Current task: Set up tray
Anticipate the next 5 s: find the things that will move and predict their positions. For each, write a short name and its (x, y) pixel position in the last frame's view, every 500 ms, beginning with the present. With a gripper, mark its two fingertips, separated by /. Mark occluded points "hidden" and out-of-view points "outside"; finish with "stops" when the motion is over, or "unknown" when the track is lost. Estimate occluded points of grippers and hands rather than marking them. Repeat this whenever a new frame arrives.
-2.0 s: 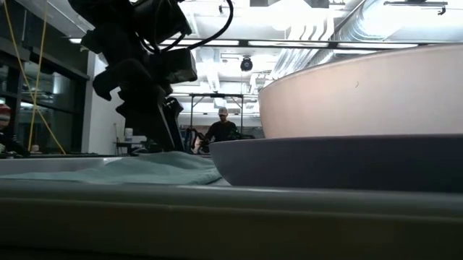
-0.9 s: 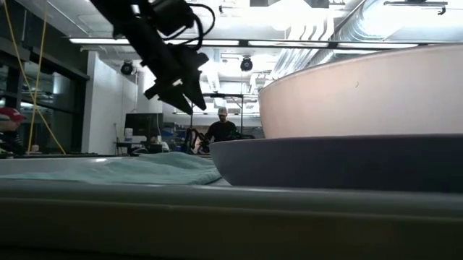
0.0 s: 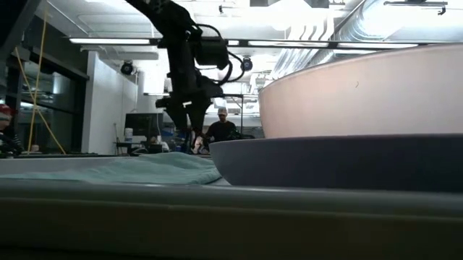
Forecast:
robot's left gripper: (187, 137)/(200, 136) (193, 149)/(207, 149) (194, 150)/(208, 149) (194, 166)/(208, 166) (193, 168)/(207, 168) (193, 168)/(206, 169) (194, 169)/(206, 169) (198, 169)/(201, 169) (200, 165)/(201, 165) (200, 117)/(200, 117) (190, 33)/(191, 31)

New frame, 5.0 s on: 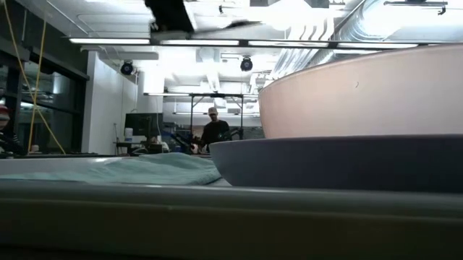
knife in plastic sleeve: (201, 31) (166, 5) (130, 17) (119, 52) (109, 122) (119, 121) (122, 138) (119, 141) (117, 139) (122, 156) (130, 178)
robot's left gripper: (190, 33)/(191, 31) (161, 7)/(162, 5) (130, 21)/(131, 19) (127, 56)/(129, 54) (120, 135)/(123, 134) (129, 122)/(132, 121) (147, 148)/(151, 147) (128, 138)/(131, 138) (136, 143)/(139, 143) (138, 176)/(141, 176) (144, 182)/(148, 182)

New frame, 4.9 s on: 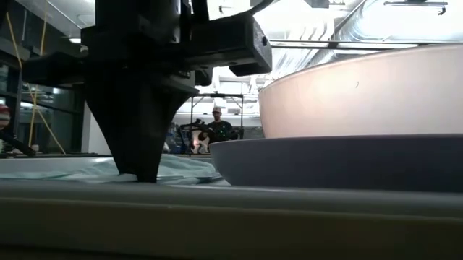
robot's left gripper: (142, 182)/(145, 182) (135, 181)/(168, 182) (129, 131)/(158, 134) (180, 62)/(198, 62) (174, 56)/(184, 56) (170, 105)/(178, 104) (183, 129)/(192, 127) (173, 142)/(189, 139) (178, 155)/(196, 153) (177, 157)/(193, 157) (175, 165)/(190, 167)

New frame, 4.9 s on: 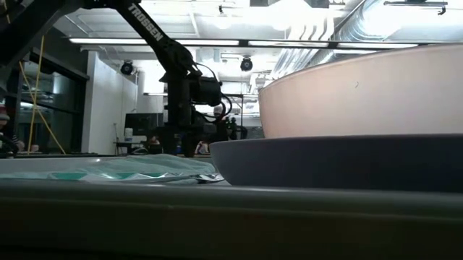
iridescent fork: hidden hidden hidden hidden hidden (179, 151) (186, 102) (170, 58) (141, 39) (119, 67) (127, 115)
robot's left gripper: (175, 166)/(190, 167) (179, 166)/(189, 167) (181, 172)/(183, 172) (183, 170)/(183, 170) (188, 161)/(188, 161) (191, 149)/(191, 149) (198, 99)/(198, 98) (186, 53)/(186, 53) (158, 32)/(158, 32) (149, 68)/(150, 68) (165, 118)/(166, 118)

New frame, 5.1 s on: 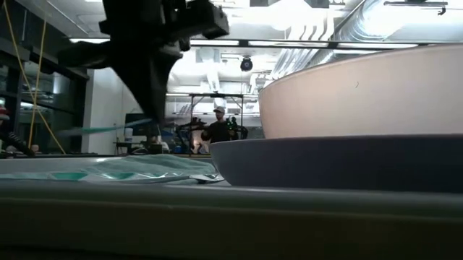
knife in plastic sleeve: (130, 178) (130, 178) (130, 178) (130, 178) (130, 178) (130, 178) (130, 178) (133, 178) (136, 178) (140, 178) (140, 178)
iridescent fork: (129, 125) (94, 137) (98, 142) (102, 152) (107, 162) (113, 163) (110, 163) (115, 165) (123, 167) (131, 169) (135, 174)
robot's left gripper: (160, 124)/(161, 124) (134, 136)/(135, 136) (136, 135)/(137, 135) (136, 153)/(137, 153) (139, 162)/(140, 162) (141, 161)/(144, 161) (135, 162)/(143, 161) (138, 184)/(146, 184) (143, 176)/(151, 176) (143, 172)/(152, 171) (137, 172)/(162, 171)

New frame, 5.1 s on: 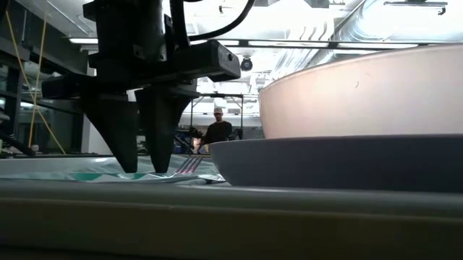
robot's left gripper: (133, 172)/(165, 171) (139, 121)/(170, 119) (131, 79)/(147, 83) (127, 107)/(141, 112) (104, 144)/(124, 150) (106, 157)/(127, 161) (105, 164)/(125, 166) (107, 166)/(122, 168) (112, 167)/(117, 167) (111, 167)/(111, 167) (128, 154)/(128, 154)

